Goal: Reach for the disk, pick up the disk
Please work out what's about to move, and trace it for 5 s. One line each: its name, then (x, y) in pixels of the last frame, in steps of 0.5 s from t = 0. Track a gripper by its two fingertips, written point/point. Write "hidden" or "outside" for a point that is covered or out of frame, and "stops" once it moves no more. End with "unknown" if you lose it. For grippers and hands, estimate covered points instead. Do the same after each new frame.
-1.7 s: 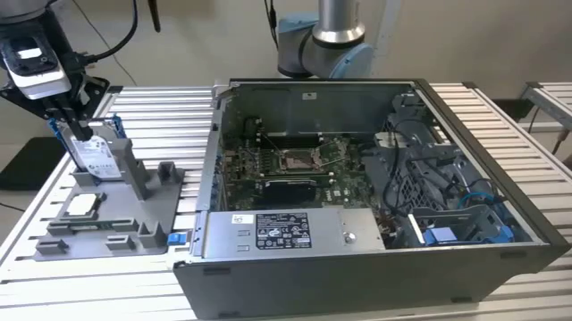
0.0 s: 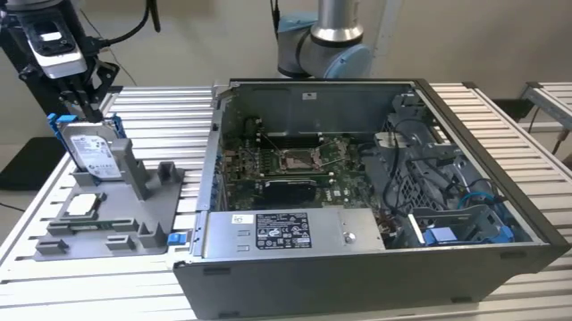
gripper: (106, 129)/(106, 129) (108, 120)/(108, 120) (104, 116)/(104, 116) (92, 117)/(92, 117) (81, 117)/(81, 117) (71, 117)/(71, 117) (66, 117)/(66, 117) stops

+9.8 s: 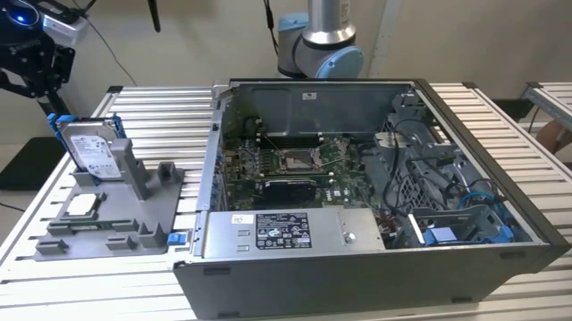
gripper: (62, 119)/(62, 119) (61, 119)/(61, 119) (61, 119)/(61, 119) (61, 120)/(61, 120) (61, 120)/(61, 120) (61, 120)/(61, 120) (62, 120)/(62, 120) (63, 120)/(63, 120) (64, 119)/(64, 119) (67, 97)/(52, 130) (67, 97)/(52, 130)

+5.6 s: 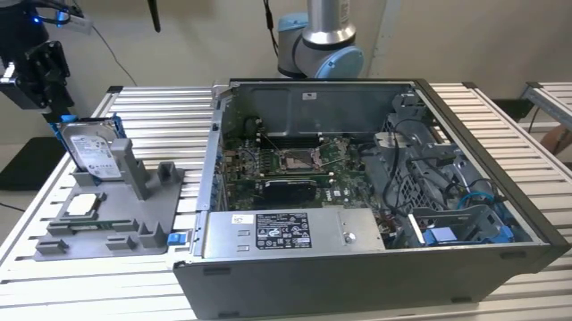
gripper: (69, 101)/(55, 134) (72, 105)/(58, 138) (74, 109)/(60, 143) (76, 113)/(63, 147) (78, 117)/(65, 151) (80, 121)/(68, 155) (82, 125)/(71, 158) (86, 128)/(75, 162) (88, 132)/(77, 165) stops

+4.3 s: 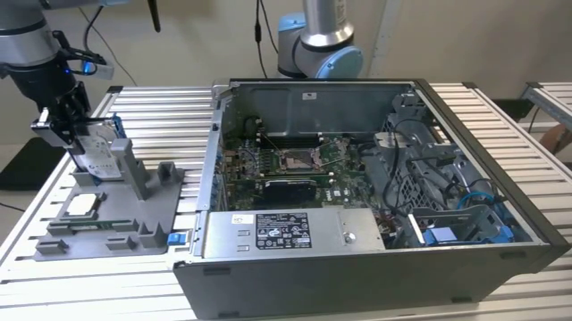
gripper: (88, 133)/(78, 166) (89, 134)/(79, 167) (88, 142)/(82, 163) (87, 155)/(87, 155) stops

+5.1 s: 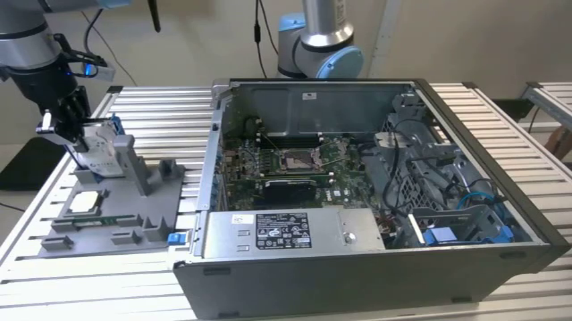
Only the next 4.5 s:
hard disk in blue caddy: (95, 147) (95, 147) (94, 146) (94, 144) (93, 142) (93, 140) (92, 138) (91, 136) (90, 134) (89, 131)
gripper: (87, 154)/(87, 154) (87, 153)/(87, 153) (86, 153)/(86, 153) (86, 152)/(86, 152) (85, 150)/(85, 150) (84, 148)/(84, 148) (82, 145)/(82, 145) (81, 143)/(81, 143) (79, 140)/(79, 140) (78, 137)/(78, 137)

